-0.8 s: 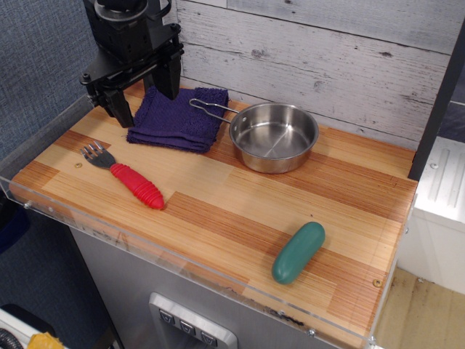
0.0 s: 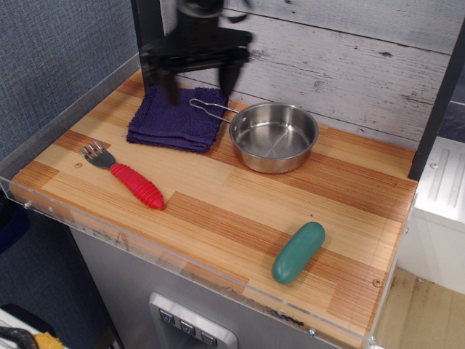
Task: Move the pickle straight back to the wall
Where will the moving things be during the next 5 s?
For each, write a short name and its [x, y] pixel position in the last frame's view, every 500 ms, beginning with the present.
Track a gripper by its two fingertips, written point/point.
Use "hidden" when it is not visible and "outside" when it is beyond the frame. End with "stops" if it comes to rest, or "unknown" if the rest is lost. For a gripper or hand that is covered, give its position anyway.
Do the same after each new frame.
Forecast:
green pickle: [299, 252] [299, 252] [300, 253] [302, 254] [301, 257] [304, 252] [322, 212] [340, 171] [345, 168] [348, 173] [348, 172]
black robot gripper: [174, 105]/[226, 97] [252, 156]/[312, 165] [265, 199]/[320, 221] [277, 242]/[327, 277] [282, 256]/[320, 286] [287, 254]/[315, 275] [306, 215]/[334, 233] [325, 176]/[353, 190] [330, 173]/[357, 186] [332, 177]/[358, 191] [323, 177]/[371, 193]

